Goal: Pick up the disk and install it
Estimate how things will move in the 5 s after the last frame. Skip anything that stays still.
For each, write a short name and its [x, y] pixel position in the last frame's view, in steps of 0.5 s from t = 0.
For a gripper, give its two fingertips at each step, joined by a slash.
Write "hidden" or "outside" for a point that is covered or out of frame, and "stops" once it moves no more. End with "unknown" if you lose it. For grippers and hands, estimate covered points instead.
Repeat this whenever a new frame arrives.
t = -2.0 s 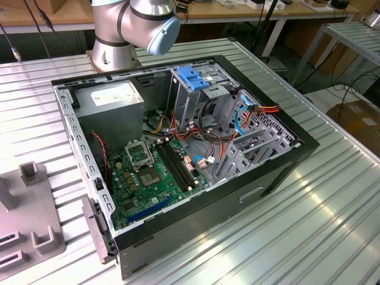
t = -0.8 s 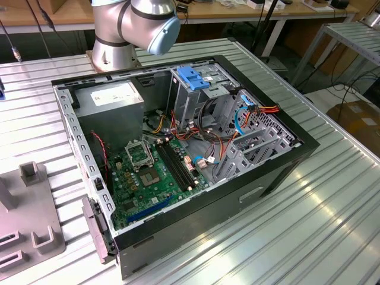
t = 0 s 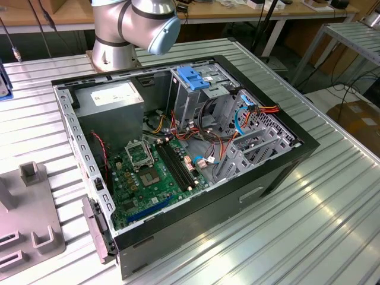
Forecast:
hard disk in blue caddy: [4, 82] [5, 77] [6, 73] [8, 68] [9, 63] [11, 59] [13, 57] [15, 54] [17, 52] [20, 50] [23, 49]

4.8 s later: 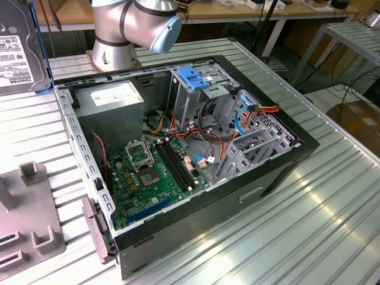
hard disk in blue caddy: [21, 49] [25, 48] [28, 47] [31, 45] [34, 44] [38, 44] [43, 44] [49, 43] [55, 43] [60, 43] [65, 42]
gripper: outside outside outside outside outside outside/[2, 27] [10, 16]/[14, 27] [16, 15]/[20, 26] [23, 15]/[27, 26] [32, 15]/[36, 26] [38, 15]/[43, 25]

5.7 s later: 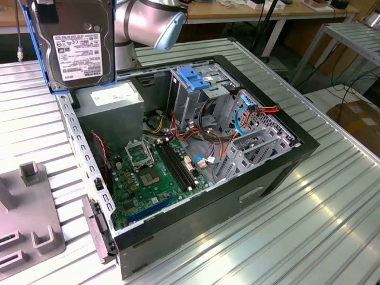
hard disk in blue caddy: [73, 42] [78, 40] [88, 40] [95, 40] [102, 39] [107, 39] [113, 38] [119, 37] [124, 37] [127, 39] [130, 40]
gripper: [47, 14]/[52, 25] [54, 14]/[59, 24] [63, 14]/[68, 24] [73, 14]/[78, 23] [81, 13]/[86, 23] [87, 13]/[93, 23] [94, 13]/[100, 22] [100, 13]/[107, 22] [105, 13]/[112, 22] [108, 15]/[114, 24] [111, 17]/[118, 26]

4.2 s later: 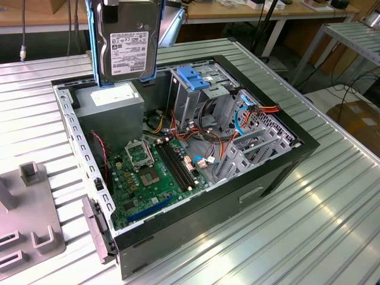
hard disk in blue caddy: [125, 37] [128, 39] [133, 41] [141, 42] [149, 43] [156, 42] [161, 42] [161, 42] [163, 44] [164, 46] [166, 48]
gripper: [106, 14]/[112, 23] [109, 15]/[115, 25] [114, 18]/[120, 27] [121, 19]/[128, 28] [131, 20]/[138, 29] [141, 20]/[149, 29] [143, 20]/[150, 29] [143, 20]/[151, 29] [144, 21]/[152, 30] [146, 23]/[154, 32] [148, 25]/[155, 34]

